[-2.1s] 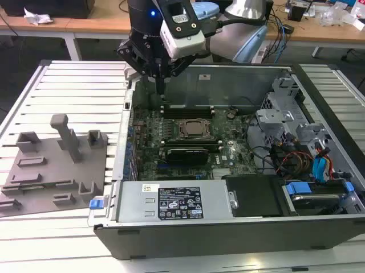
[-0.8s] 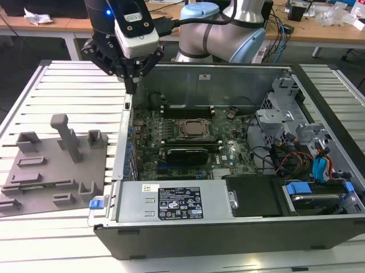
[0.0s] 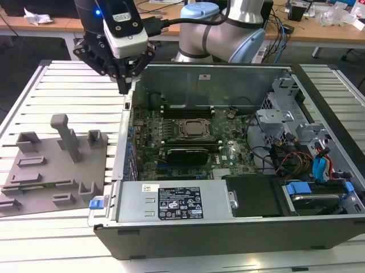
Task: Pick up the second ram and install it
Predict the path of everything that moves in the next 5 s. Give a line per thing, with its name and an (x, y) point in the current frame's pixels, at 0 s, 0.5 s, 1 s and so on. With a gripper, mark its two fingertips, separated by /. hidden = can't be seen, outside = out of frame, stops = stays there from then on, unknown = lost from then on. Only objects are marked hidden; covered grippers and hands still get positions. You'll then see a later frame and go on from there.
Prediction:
gripper: (119, 95)/(119, 95) (114, 95)/(114, 95) (107, 95)/(107, 95) (100, 95)/(100, 95) (95, 95)/(95, 95) (87, 96)/(86, 96) (80, 96)/(80, 96) (73, 96)/(73, 96) (68, 96)/(68, 96) (61, 96)/(61, 96) (54, 96)/(53, 96)

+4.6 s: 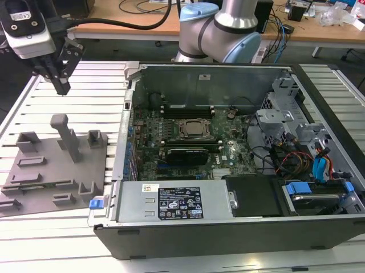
gripper: (59, 96)/(59, 96) (52, 96)/(52, 96) (47, 96)/(47, 96) (40, 96)/(40, 96) (33, 96)/(33, 96) (25, 97)/(24, 97) (16, 97)/(16, 97) (9, 97)/(9, 97) (1, 97)/(1, 97) outside outside

